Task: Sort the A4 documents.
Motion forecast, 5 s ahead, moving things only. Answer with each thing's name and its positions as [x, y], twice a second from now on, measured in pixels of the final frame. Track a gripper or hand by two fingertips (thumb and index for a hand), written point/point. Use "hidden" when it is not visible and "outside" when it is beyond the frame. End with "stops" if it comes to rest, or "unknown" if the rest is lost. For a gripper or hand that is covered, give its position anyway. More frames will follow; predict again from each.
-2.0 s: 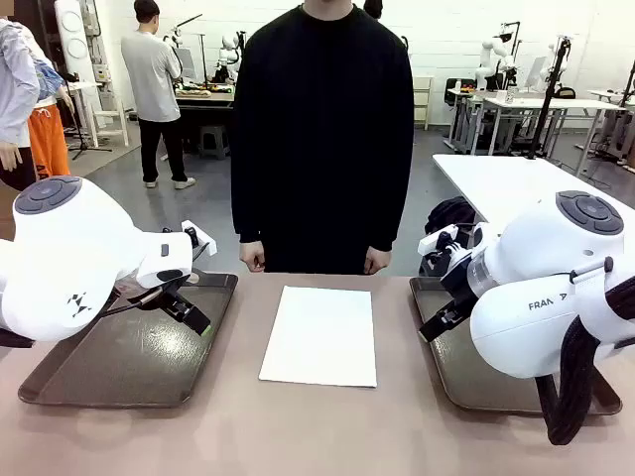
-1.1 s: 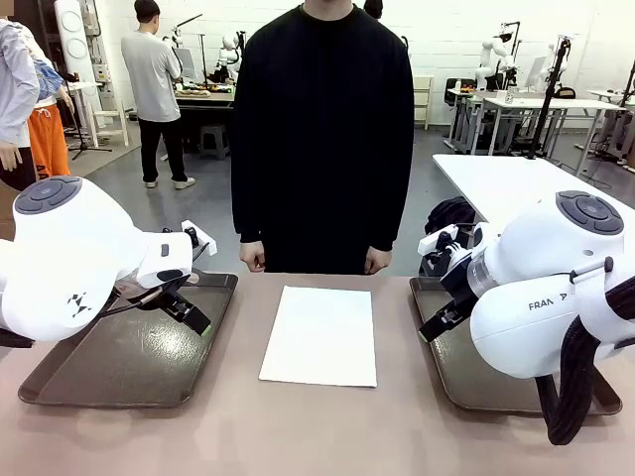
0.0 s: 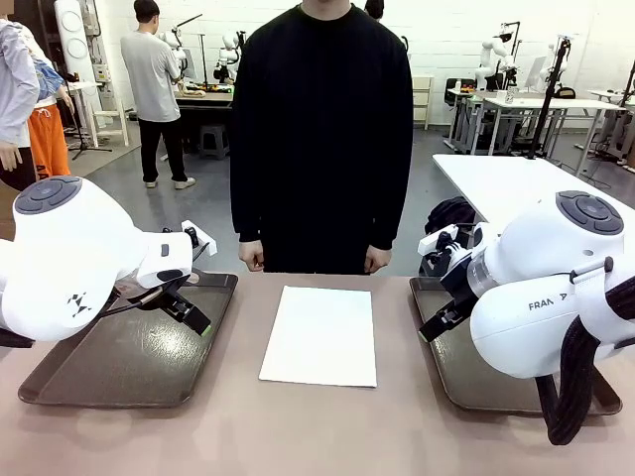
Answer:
hand on the left: [261, 265]/[255, 271] [261, 265]/[255, 271] [261, 265]/[255, 271] [262, 265]/[256, 271] [262, 266]/[256, 271] [263, 267]/[256, 271] [263, 268]/[256, 272] [265, 267]/[259, 271] [272, 269]/[265, 275] [287, 280]/[274, 288] [293, 285]/[280, 288]
hand on the right: [366, 271]/[372, 273] [366, 271]/[372, 273] [366, 271]/[372, 273] [366, 271]/[372, 273] [367, 272]/[373, 274] [368, 272]/[375, 274] [370, 273]/[376, 275] [371, 271]/[377, 273] [370, 269]/[378, 276] [364, 273]/[376, 291] [360, 274]/[373, 296]
robot's left gripper: [205, 330]/[173, 307] [208, 327]/[176, 305] [196, 289]/[168, 270] [147, 272]/[124, 252] [119, 260]/[99, 241] [117, 268]/[98, 247] [108, 267]/[91, 247] stops
robot's right gripper: [458, 312]/[425, 335] [458, 311]/[424, 333] [488, 276]/[458, 292] [530, 251]/[504, 265] [552, 246]/[527, 259] [554, 245]/[532, 259] [552, 253]/[535, 270] stops

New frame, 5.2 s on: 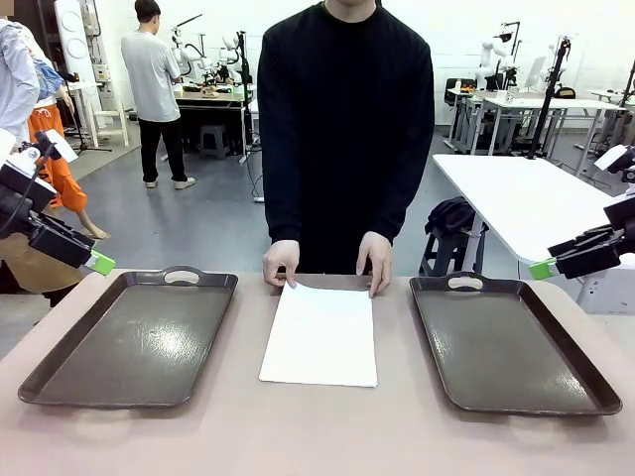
white paper sheet: [322, 335] [319, 329] [314, 262] [307, 244] [310, 241] [314, 235] [316, 232] [323, 229] stops
hand on the left: [294, 286]/[282, 285] [276, 277]/[272, 277] [267, 242]/[261, 244] [268, 230]/[261, 235] [275, 223]/[266, 227] [268, 229]/[255, 235] [179, 263]/[159, 285] [184, 257]/[162, 282] [189, 254]/[164, 277] stops
hand on the right: [359, 274]/[371, 296] [361, 269]/[370, 289] [348, 250]/[355, 256] [348, 239]/[356, 242] [345, 232]/[355, 236] [355, 233]/[362, 235] [356, 227]/[364, 229] [361, 222]/[369, 225] [371, 220]/[380, 223] stops
robot's left gripper: [109, 267]/[92, 248] [109, 267]/[92, 248] [108, 267]/[92, 247] [108, 267]/[91, 247] [108, 267]/[91, 247] [108, 267]/[91, 247] [108, 267]/[91, 247] [108, 267]/[91, 247] [108, 267]/[91, 247] [114, 271]/[98, 252] [171, 244]/[156, 233]

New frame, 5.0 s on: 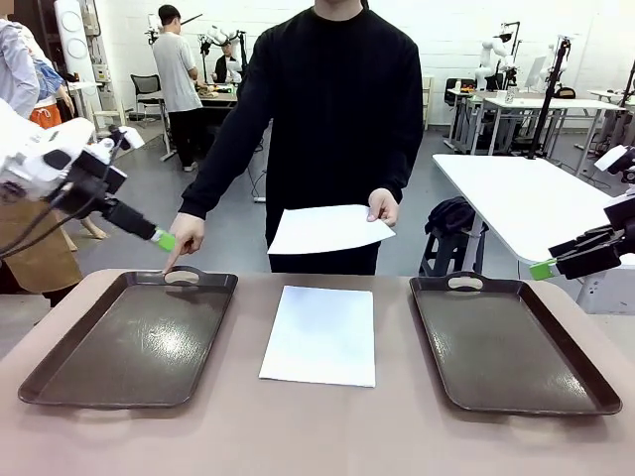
white paper sheet: [326, 229] [327, 233] [322, 237] [323, 237] [323, 237] [323, 236] [324, 235] [322, 237] [322, 244] [322, 249] [317, 255]
hand on the right: [369, 220]/[379, 223] [370, 223]/[379, 226] [366, 226]/[377, 230] [366, 226]/[377, 230] [366, 226]/[377, 230] [367, 226]/[378, 230] [368, 225]/[378, 229] [367, 222]/[377, 227] [370, 219]/[374, 227] [375, 219]/[371, 229] [372, 229]/[369, 236]
robot's left gripper: [171, 244]/[156, 233] [227, 225]/[213, 235] [260, 214]/[248, 236] [290, 216]/[278, 245] [301, 224]/[293, 252] [300, 227]/[297, 239] [299, 228]/[298, 232] stops

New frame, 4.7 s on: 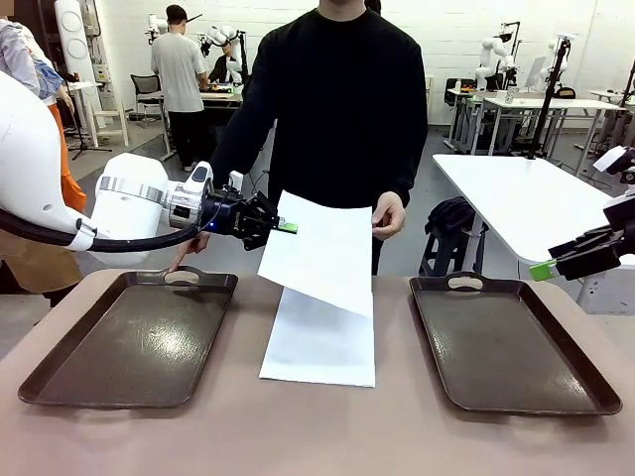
white paper sheet: [321, 252] [315, 258] [302, 260] [300, 259] [275, 270] [225, 289] [200, 308] [176, 323] [165, 326] [158, 328] [153, 329]
hand on the right: [373, 221]/[371, 231] [372, 234]/[367, 239] [376, 268]/[381, 267] [376, 268]/[382, 267] [374, 270]/[380, 268] stops
robot's left gripper: [297, 229]/[296, 229] [297, 229]/[296, 229] [297, 229]/[296, 229] [296, 226]/[296, 226] [267, 242]/[267, 242] [220, 256]/[220, 256] [204, 277]/[204, 277] [160, 295]/[160, 295] [150, 310]/[150, 310] [141, 304]/[140, 304] [140, 305]/[132, 310]

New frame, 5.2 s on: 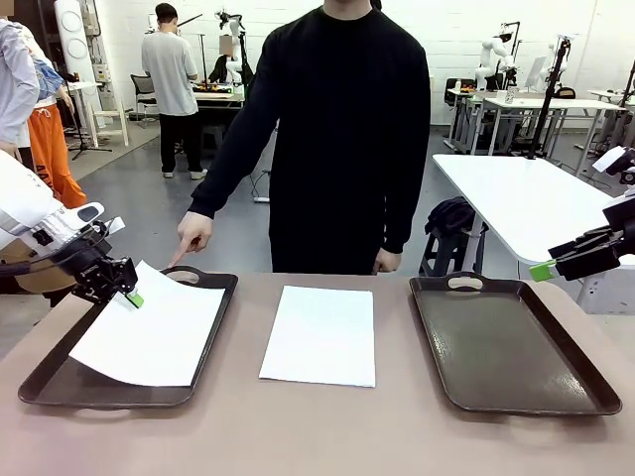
hand on the left: [192, 247]/[168, 268] [192, 246]/[168, 265] [203, 247]/[181, 264] [230, 251]/[216, 264] [258, 256]/[250, 264] [271, 259]/[266, 265] stops
robot's left gripper: [142, 303]/[128, 311] [136, 300]/[103, 312] [136, 296]/[101, 308] [137, 297]/[101, 309] [137, 297]/[101, 309] [137, 297]/[101, 309] [141, 277]/[105, 279] [126, 254]/[102, 242] [94, 252]/[85, 238] [108, 250]/[97, 243] [105, 246]/[94, 239]

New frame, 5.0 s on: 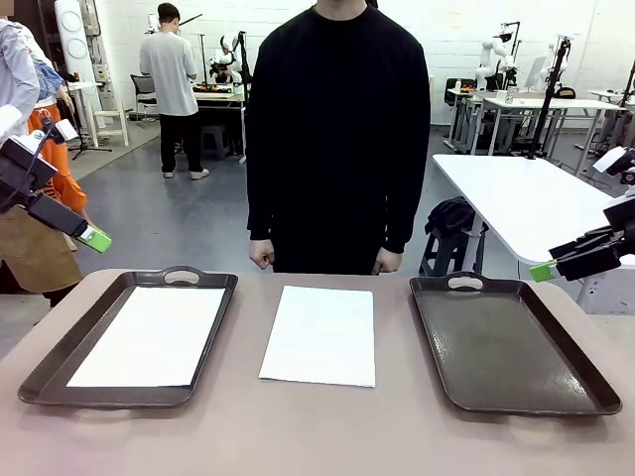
white paper sheet: [322, 336] [322, 336] [322, 336] [323, 335] [325, 330] [326, 326] [321, 253] [308, 209] [308, 179] [312, 171] [315, 166]
hand on the left: [272, 262]/[265, 268] [256, 244]/[249, 250] [267, 250]/[258, 262] [285, 279]/[271, 293] [282, 278]/[273, 287] [280, 278]/[274, 282] [287, 234]/[275, 238] [275, 197]/[268, 208] [281, 178]/[299, 188] [280, 164]/[305, 178] [282, 159]/[308, 175]
hand on the right: [373, 274]/[380, 273] [379, 255]/[386, 256] [374, 260]/[384, 267] [359, 286]/[375, 298] [356, 282]/[368, 295] [352, 279]/[362, 292] [345, 244]/[357, 247] [342, 208]/[330, 216] [352, 177]/[329, 190] [363, 172]/[340, 183] [366, 170]/[342, 178]

